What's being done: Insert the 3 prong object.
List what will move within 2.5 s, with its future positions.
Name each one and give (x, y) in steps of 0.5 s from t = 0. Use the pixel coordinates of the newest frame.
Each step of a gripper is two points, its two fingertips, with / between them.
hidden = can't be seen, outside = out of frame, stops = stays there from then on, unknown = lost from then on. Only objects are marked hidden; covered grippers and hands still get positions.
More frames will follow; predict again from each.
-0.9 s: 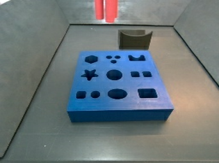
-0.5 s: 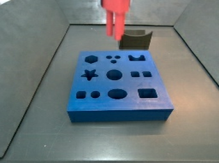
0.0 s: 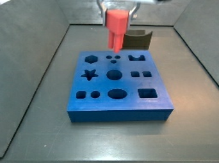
red three-prong object: (117, 28) (116, 34) (115, 42) (115, 48) (115, 51) (113, 53)
robot gripper: (104, 26)/(128, 28) (104, 32)/(127, 35) (103, 39)/(125, 43) (104, 48)/(125, 52) (104, 51)/(125, 55) (103, 53)/(124, 57)

